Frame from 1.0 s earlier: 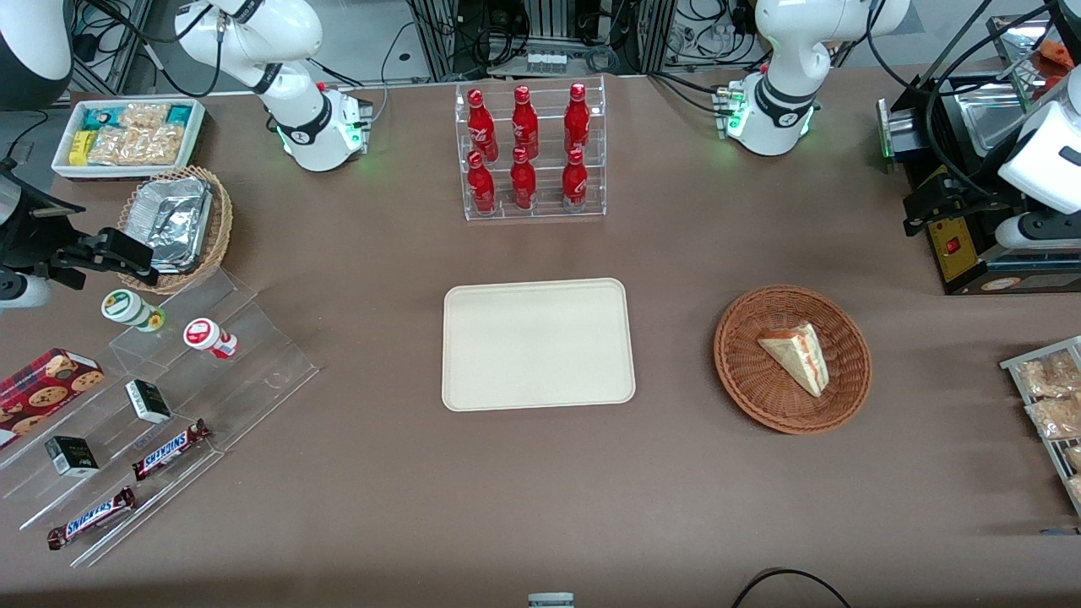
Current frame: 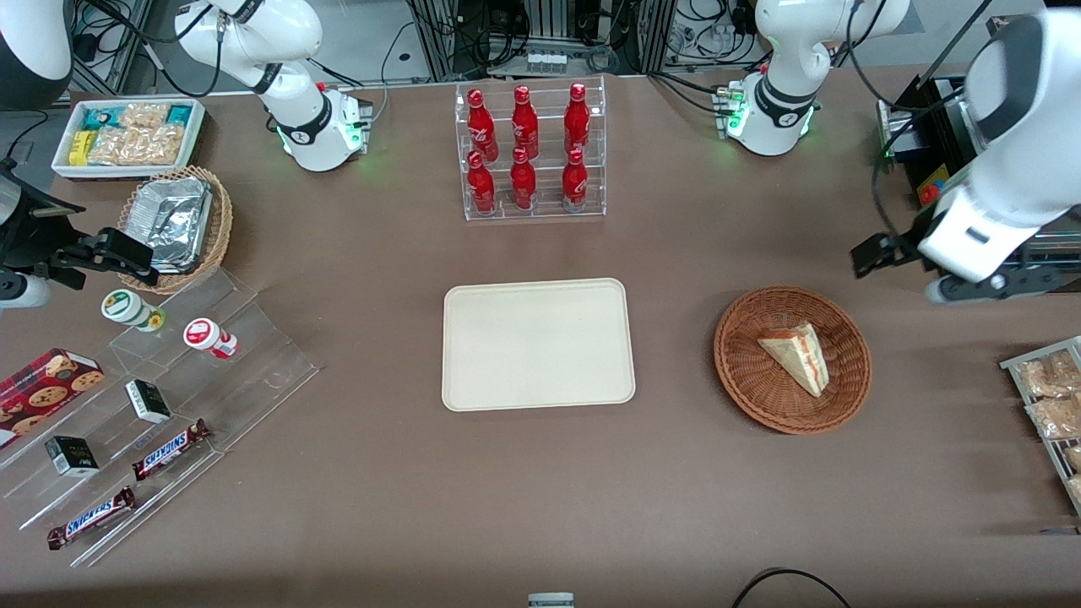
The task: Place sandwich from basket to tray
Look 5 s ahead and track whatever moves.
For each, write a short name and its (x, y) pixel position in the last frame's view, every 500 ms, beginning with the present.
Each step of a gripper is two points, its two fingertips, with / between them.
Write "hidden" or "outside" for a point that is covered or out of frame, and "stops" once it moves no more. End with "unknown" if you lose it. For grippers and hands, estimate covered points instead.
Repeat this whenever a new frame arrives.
triangular sandwich: (799, 356) (799, 356) (799, 356) (799, 356) (799, 356) (799, 362) (789, 364) (716, 360) (617, 355) (573, 350) (559, 345)
gripper: (859, 272)/(922, 265) (819, 319)/(864, 296) (803, 333)/(842, 308) (792, 346)/(827, 321) (781, 351)/(815, 327) (786, 352)/(803, 340) (794, 350)/(803, 344) (709, 335)/(718, 332) (600, 330)/(608, 329) (553, 326)/(560, 325) (542, 323)/(549, 323)

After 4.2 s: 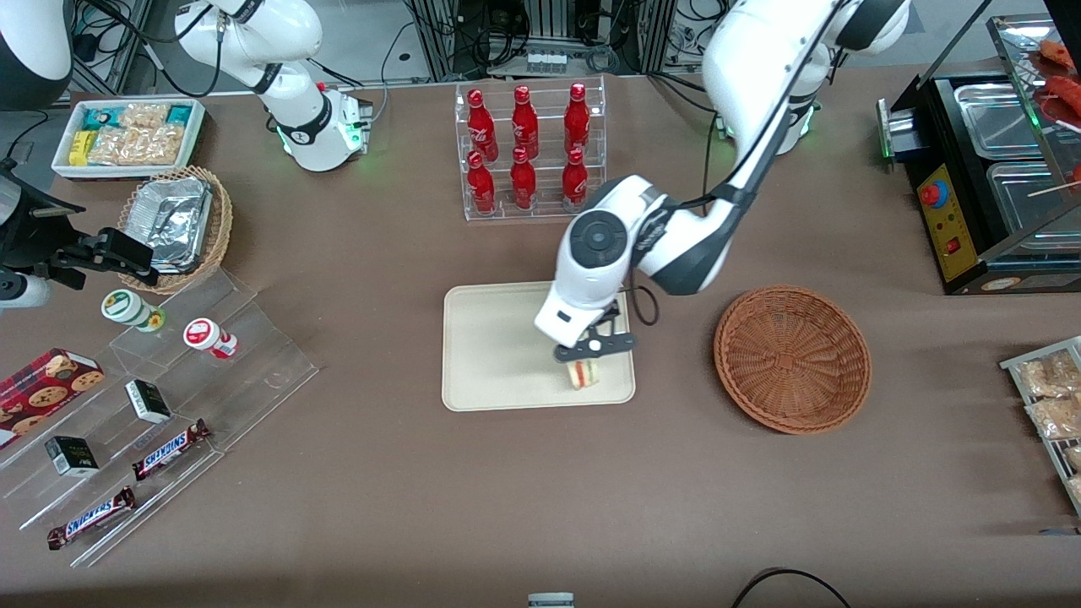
triangular sandwich: (579, 353) (566, 347) (552, 342) (539, 336) stops
gripper: (571, 331)/(579, 329) (549, 325)/(557, 325) (538, 320)/(546, 320) (524, 317)/(549, 317) (510, 323)/(558, 320) (608, 328)/(665, 318) (747, 311)/(813, 306) (856, 274)/(926, 274) (883, 265)/(953, 263) (907, 263)/(978, 258) (923, 243)/(995, 236)

